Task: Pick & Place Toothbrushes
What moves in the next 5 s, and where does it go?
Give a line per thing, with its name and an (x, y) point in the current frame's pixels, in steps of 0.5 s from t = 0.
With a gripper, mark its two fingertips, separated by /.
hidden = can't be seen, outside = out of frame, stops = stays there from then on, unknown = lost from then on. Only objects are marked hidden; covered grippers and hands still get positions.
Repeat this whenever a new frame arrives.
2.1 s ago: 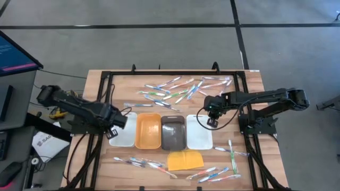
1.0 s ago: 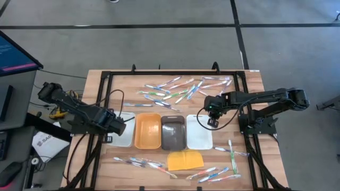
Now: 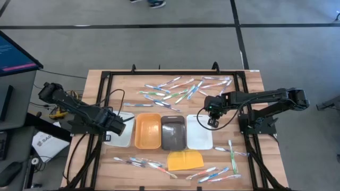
white plastic tray: (119, 129) (119, 129) (120, 129) (123, 129) (127, 129) (130, 129) (134, 129) (138, 127) stops
orange plastic tray: (148, 131) (148, 131) (148, 131) (149, 131) (152, 131) (155, 131) (159, 131) (163, 131) stops
dark gray plastic tray: (174, 133) (174, 133) (174, 133) (175, 133) (177, 133) (180, 134) (184, 134) (188, 133) stops
white plastic tray: (199, 132) (199, 132) (199, 132) (200, 132) (201, 132) (205, 132) (209, 132) (213, 132) stops
yellow plastic lid: (185, 160) (185, 160) (185, 160) (186, 160) (188, 161) (190, 161) (195, 161) (199, 161) stops
wrapped purple and white toothbrush: (231, 151) (231, 151) (231, 151) (231, 151) (231, 151) (233, 152) (236, 155) (238, 157) stops
robot's left gripper: (108, 126)/(108, 126) (105, 126)/(105, 126) (107, 128)/(107, 128) (110, 128)/(110, 128) (114, 128)/(114, 128) (118, 129)/(118, 129) (121, 128)/(121, 128) (128, 127)/(128, 127) (127, 121)/(127, 121) (131, 111)/(131, 111) (143, 108)/(143, 108)
robot's right gripper: (210, 115)/(210, 115) (210, 115)/(210, 115) (210, 116)/(210, 116) (214, 118)/(214, 118) (215, 120)/(215, 120) (217, 120)/(217, 120) (223, 121)/(223, 121) (224, 120)/(224, 120) (225, 117)/(225, 117) (224, 112)/(224, 112) (217, 106)/(217, 106)

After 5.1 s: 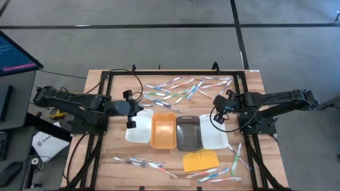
robot's left gripper: (144, 108)/(144, 108) (148, 122)/(148, 122) (147, 142)/(147, 143) (150, 154)/(150, 154) (153, 144)/(153, 144) (154, 146)/(153, 147) (137, 148)/(137, 148) (131, 160)/(131, 160) (129, 163)/(129, 163) (128, 164)/(128, 164) (128, 165)/(128, 167)
robot's right gripper: (215, 106)/(215, 106) (210, 108)/(210, 108) (200, 117)/(200, 117) (193, 125)/(193, 125) (191, 126)/(191, 126) (192, 132)/(192, 132) (192, 130)/(192, 130) (193, 130)/(193, 130) stops

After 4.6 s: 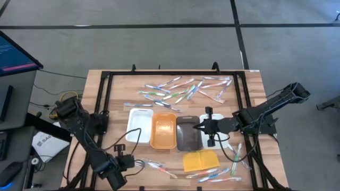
robot's left gripper: (127, 163)/(127, 163) (128, 162)/(127, 167) (127, 160)/(127, 166) (128, 160)/(127, 165) (128, 160)/(127, 165) (127, 160)/(127, 166) (125, 163)/(123, 168) stops

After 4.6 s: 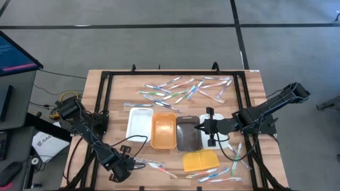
wrapped dark purple toothbrush: (129, 164) (134, 162) (138, 160) (145, 160) (154, 147) (159, 135) (161, 133) (164, 133) (164, 131) stops
robot's left gripper: (125, 164)/(124, 169) (123, 167)/(123, 168) (134, 161)/(134, 161) (147, 159)/(147, 159) (160, 143)/(160, 143) (163, 134)/(163, 134) (165, 133)/(165, 134) (167, 132)/(167, 132) stops
robot's right gripper: (195, 128)/(195, 128) (195, 128)/(195, 128) (195, 128)/(195, 128) (192, 135)/(192, 135) (193, 130)/(193, 130) (170, 135)/(170, 125) (167, 139)/(166, 127) (164, 140)/(162, 129) (163, 138)/(162, 128) (163, 135)/(162, 127) (162, 132)/(162, 128)

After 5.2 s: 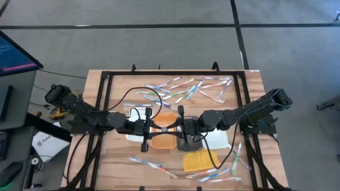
wrapped dark purple toothbrush: (164, 129) (164, 128) (164, 127) (165, 126) (168, 123) (172, 118) (186, 109) (202, 110) (206, 116) (209, 123) (212, 127)
robot's left gripper: (167, 131)/(167, 133) (167, 128)/(167, 131) (167, 125)/(167, 128) (167, 121)/(167, 130) (166, 118)/(167, 128) (166, 117)/(167, 127) (154, 104)/(159, 112) (148, 106)/(153, 114) stops
robot's right gripper: (162, 131)/(162, 129) (162, 131)/(162, 129) (163, 129)/(163, 128) (163, 128)/(163, 128) (167, 125)/(167, 124) (171, 119)/(172, 118) (183, 108)/(183, 107) (199, 111)/(199, 110) (208, 118)/(208, 117) (210, 122)/(210, 122) (209, 124)/(210, 123)

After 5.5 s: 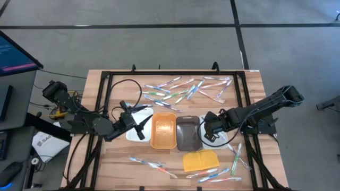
robot's right gripper: (210, 126)/(211, 126) (210, 127)/(211, 126) (210, 127)/(210, 126) (206, 128)/(208, 125) (203, 127)/(204, 124) (225, 121)/(226, 121) (232, 130)/(232, 129) (232, 134)/(232, 134) (228, 135)/(228, 135) (233, 132)/(233, 132) (228, 134)/(228, 134)

